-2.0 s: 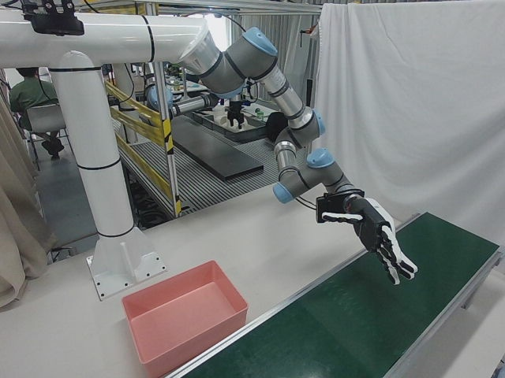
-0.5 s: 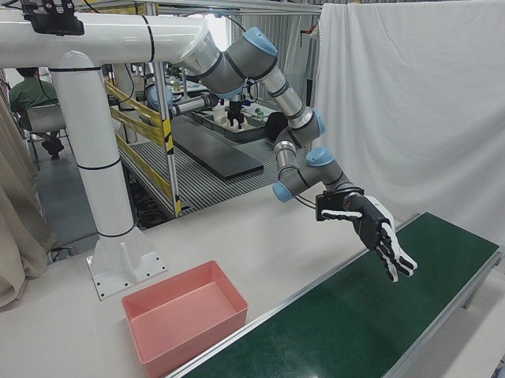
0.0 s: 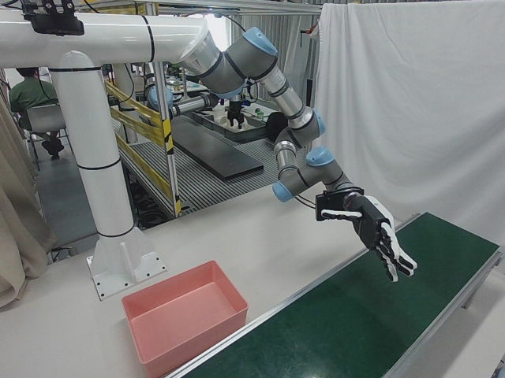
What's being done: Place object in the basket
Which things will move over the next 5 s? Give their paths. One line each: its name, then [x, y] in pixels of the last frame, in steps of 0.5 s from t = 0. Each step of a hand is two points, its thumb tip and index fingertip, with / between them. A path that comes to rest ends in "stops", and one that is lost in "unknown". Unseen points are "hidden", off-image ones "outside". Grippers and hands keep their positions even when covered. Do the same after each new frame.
clear plastic bottle with red cap: hidden hidden hidden hidden hidden hidden hidden hidden hidden [196, 374] [213, 371]
five-fingered robot hand: [322, 213]/[395, 280] [321, 214]/[394, 281] [320, 215]/[392, 281] [319, 215]/[391, 282] [318, 213]/[391, 283] [318, 214]/[391, 282] [319, 215]/[390, 282] [319, 216]/[390, 282] [316, 221]/[389, 286] [312, 227]/[388, 292] [297, 240]/[377, 313]

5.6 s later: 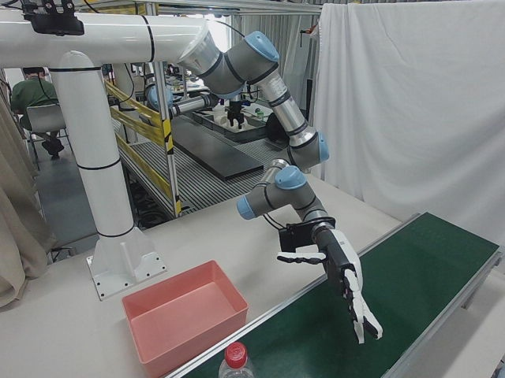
clear plastic bottle with red cap: [236, 367] [252, 363] [268, 358] [281, 353] [294, 347] [294, 335] [295, 323] [293, 311] [256, 292] [219, 274] [185, 257]
five-fingered robot hand: [278, 257]/[361, 342] [277, 273]/[361, 357] [277, 288]/[361, 373] [273, 296]/[355, 375] [268, 303]/[349, 376] [270, 307]/[328, 359] [272, 311]/[307, 341] [272, 314]/[285, 324] [237, 295]/[247, 306] [203, 276]/[209, 289] [170, 258]/[173, 273]

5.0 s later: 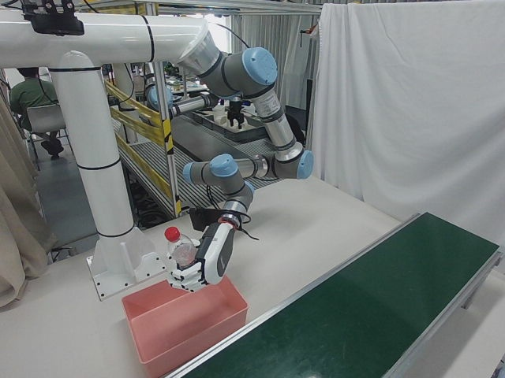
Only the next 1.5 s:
clear plastic bottle with red cap: [185, 257] [185, 258] [192, 274] [201, 294]
five-fingered robot hand: [170, 258]/[173, 273] [167, 253]/[173, 273] [169, 239]/[172, 277] [172, 222]/[170, 283]

